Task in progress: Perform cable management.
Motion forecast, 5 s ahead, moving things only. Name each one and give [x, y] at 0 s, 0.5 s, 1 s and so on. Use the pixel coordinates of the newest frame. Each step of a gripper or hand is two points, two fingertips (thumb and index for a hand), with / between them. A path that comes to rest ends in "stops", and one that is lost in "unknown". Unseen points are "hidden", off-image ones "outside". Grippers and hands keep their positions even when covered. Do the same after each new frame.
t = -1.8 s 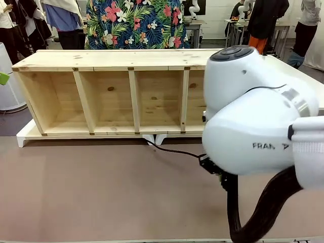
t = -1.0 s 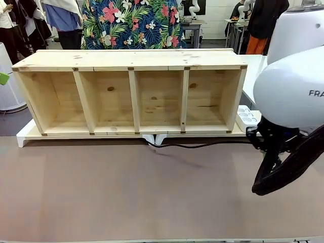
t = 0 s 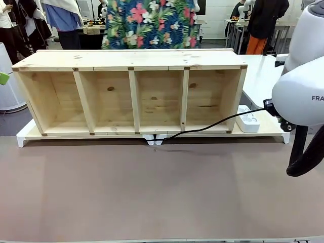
black power cable with plug: [215, 125] [214, 116] [212, 117] [212, 118] [211, 122] [208, 120] stops
robot's right gripper: [286, 121]/[281, 121] [282, 103]/[277, 104] [272, 107]/[267, 107] [269, 102]/[265, 103] [261, 93]/[256, 93] [259, 88]/[255, 88] stops

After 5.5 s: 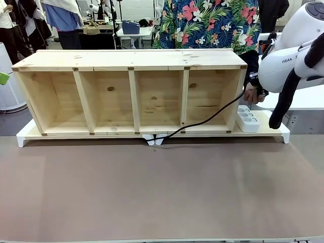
black power cable with plug: [208, 119] [213, 124] [213, 125] [215, 127] [215, 128] [214, 127] [215, 133] [226, 139] [224, 149] [220, 160] [226, 173]
human hand: [265, 93]/[261, 101] [270, 95]/[266, 104] [267, 91]/[264, 102] [272, 92]/[265, 99] [271, 92]/[264, 99] [277, 98]/[270, 104] [278, 98]/[275, 108] [294, 103]/[292, 111] [295, 102]/[291, 109] [292, 100]/[286, 106] [278, 98]/[276, 106]
robot's right gripper: [259, 89]/[255, 89] [265, 88]/[250, 90] [269, 87]/[249, 89] [272, 86]/[248, 88] stops

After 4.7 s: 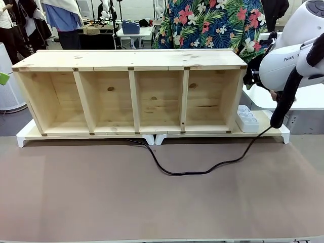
black power cable with plug: [219, 165] [232, 174] [247, 176] [245, 175] [243, 175] [241, 174] stops
human hand: [291, 99]/[285, 105] [274, 97]/[271, 105] [261, 93]/[258, 101] [255, 96]/[255, 103] [249, 99]/[251, 106] [243, 102]/[249, 109] [243, 103]/[249, 110] [242, 104]/[249, 111] [242, 104]/[249, 110] [242, 103]/[249, 108] [242, 102]/[249, 107]

